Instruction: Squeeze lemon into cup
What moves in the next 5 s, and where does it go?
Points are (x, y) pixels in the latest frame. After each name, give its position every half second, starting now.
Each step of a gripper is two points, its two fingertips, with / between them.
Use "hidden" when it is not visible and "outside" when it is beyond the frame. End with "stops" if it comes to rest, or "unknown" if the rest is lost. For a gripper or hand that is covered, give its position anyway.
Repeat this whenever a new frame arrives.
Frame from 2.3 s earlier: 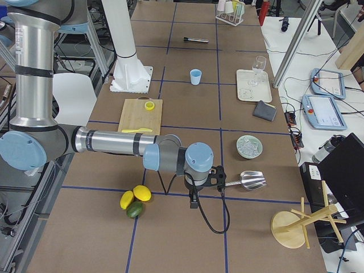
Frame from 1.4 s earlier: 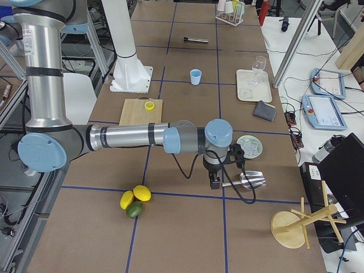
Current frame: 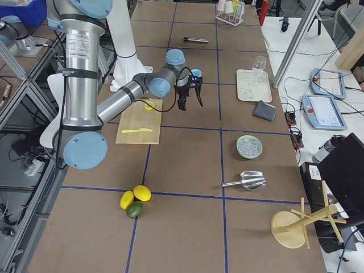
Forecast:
yellow lemon slice: (149, 105) (149, 105) (149, 105) (149, 105) (149, 105) (149, 104) (150, 104) (151, 103) (153, 102) (158, 98) (167, 91)
robot's right gripper: (187, 96)/(184, 110) (169, 91)/(167, 102) (160, 95)/(159, 106) (155, 97)/(154, 107) (152, 98)/(151, 108) (152, 99)/(151, 108) (152, 101)/(152, 108) (153, 101)/(153, 107) (155, 99)/(155, 102) (160, 96)/(160, 99) (165, 88)/(165, 91)

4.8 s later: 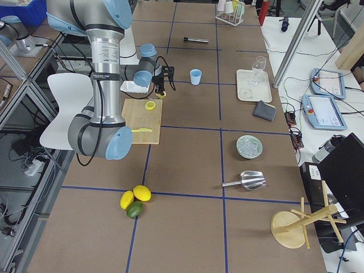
yellow lemon slice: (161, 95) (176, 85) (191, 75) (198, 71) (201, 69) hidden hidden hidden hidden hidden hidden
robot's left gripper: outside outside outside outside outside outside outside outside/(213, 3) (211, 11)/(209, 15) (204, 27)/(203, 31) (203, 34)/(201, 39)
robot's right gripper: (163, 91)/(162, 95) (173, 80)/(172, 84) (193, 71)/(192, 75) (205, 67)/(204, 70) (203, 66)/(202, 69) (200, 66)/(199, 70) (200, 62)/(198, 71) (203, 70)/(202, 79) (209, 89)/(210, 100) (211, 101)/(214, 113) (211, 101)/(214, 113)

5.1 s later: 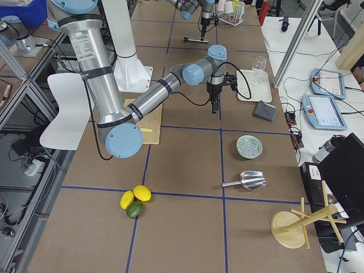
steel muddler with black tip: (196, 40) (196, 40) (196, 40) (196, 40) (198, 38) (200, 34) (205, 32) (211, 30) (213, 31) (208, 37) (202, 43)
robot's left gripper: (203, 34)/(201, 40) (202, 36)/(201, 42) (202, 37)/(201, 42) (202, 37)/(201, 43) (202, 40)/(202, 42) (204, 37)/(204, 39) (218, 24)/(217, 26) (226, 18)/(225, 20) (222, 24)/(221, 26) (218, 25)/(217, 26) (207, 35)/(206, 36)

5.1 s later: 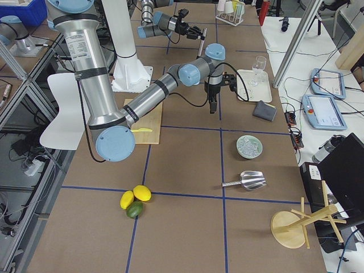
steel muddler with black tip: (201, 44) (199, 47) (198, 51) (198, 54) (198, 58) (198, 61) (198, 63) (198, 64) (198, 65) (201, 60) (205, 50)
robot's left gripper: (206, 36)/(204, 38) (201, 40)/(200, 43) (201, 43)/(200, 45) (201, 45)/(199, 47) (201, 49)/(200, 51) (201, 52)/(200, 55) (202, 54)/(200, 57) (201, 57)/(200, 59) (201, 58)/(200, 60) (205, 54)/(203, 57) (209, 41)/(207, 43)

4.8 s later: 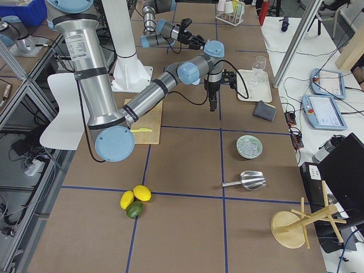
steel muddler with black tip: (205, 55) (204, 42) (202, 34) (200, 28) (198, 22) (197, 21) (196, 23) (200, 33) (201, 36) (202, 37) (202, 39)
robot's left gripper: (208, 46)/(207, 49) (209, 34)/(206, 36) (211, 30)/(208, 32) (207, 33)/(204, 34) (205, 23)/(203, 23) (203, 19)/(202, 20) (202, 22)/(203, 23) (207, 32)/(207, 34) (207, 33)/(207, 35) (207, 36)/(207, 38) (208, 37)/(208, 39)

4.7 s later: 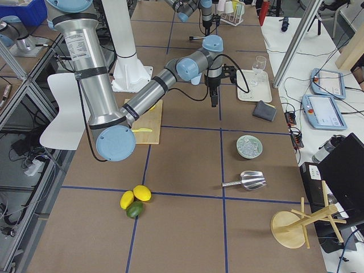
steel muddler with black tip: (202, 38) (201, 40) (201, 42) (200, 43) stops
robot's left gripper: (208, 36)/(207, 39) (208, 37)/(208, 39) (207, 39)/(207, 41) (205, 43)/(205, 46) (205, 40)/(205, 47) (207, 35)/(207, 42) (216, 14)/(214, 21) outside outside outside outside
robot's right gripper: (211, 93)/(214, 106) (211, 93)/(214, 106) (211, 93)/(213, 106) (211, 92)/(213, 105) (210, 92)/(213, 105) (210, 92)/(212, 105) (210, 98)/(211, 111) (206, 116)/(206, 132) (196, 140)/(197, 159) (196, 156)/(195, 175) (197, 165)/(197, 185)

